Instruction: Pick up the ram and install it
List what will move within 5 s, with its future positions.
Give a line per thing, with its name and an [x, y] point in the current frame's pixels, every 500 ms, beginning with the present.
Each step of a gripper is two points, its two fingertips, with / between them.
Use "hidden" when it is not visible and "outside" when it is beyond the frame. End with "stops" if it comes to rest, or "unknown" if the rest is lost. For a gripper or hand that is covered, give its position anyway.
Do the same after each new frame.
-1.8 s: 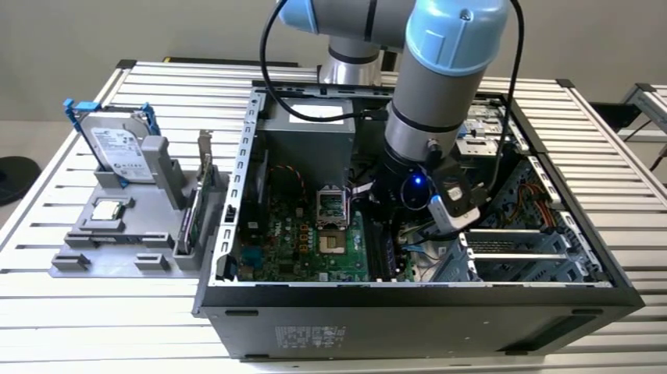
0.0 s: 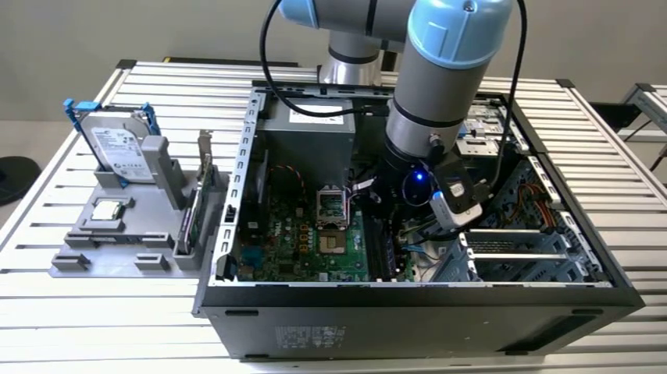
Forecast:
gripper: [418, 225]/[361, 224] [418, 225]/[361, 224] [418, 225]/[361, 224] [388, 230]/[388, 230] stops

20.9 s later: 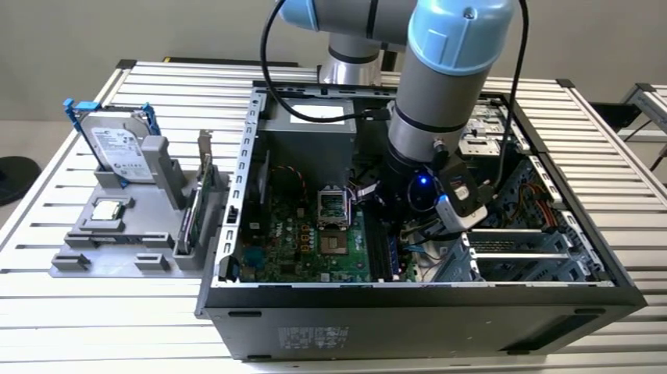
gripper: [392, 232]/[392, 232] [392, 232]/[392, 232] [391, 233]/[391, 233] [391, 234]/[391, 234] [391, 234]/[391, 234] [391, 234]/[391, 234] [391, 234]/[391, 234] [391, 234]/[391, 234] [391, 234]/[391, 234] [420, 228]/[365, 230] [423, 223]/[366, 226]

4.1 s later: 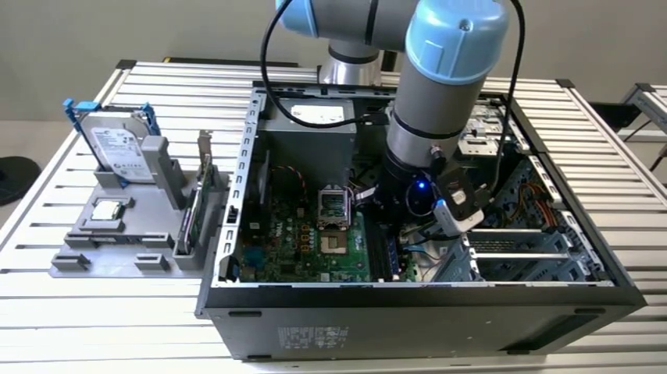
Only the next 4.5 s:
gripper: [417, 229]/[368, 231] [421, 228]/[365, 230] [424, 222]/[367, 224] [427, 214]/[369, 216] [430, 209]/[370, 211] [402, 214]/[395, 214] stops

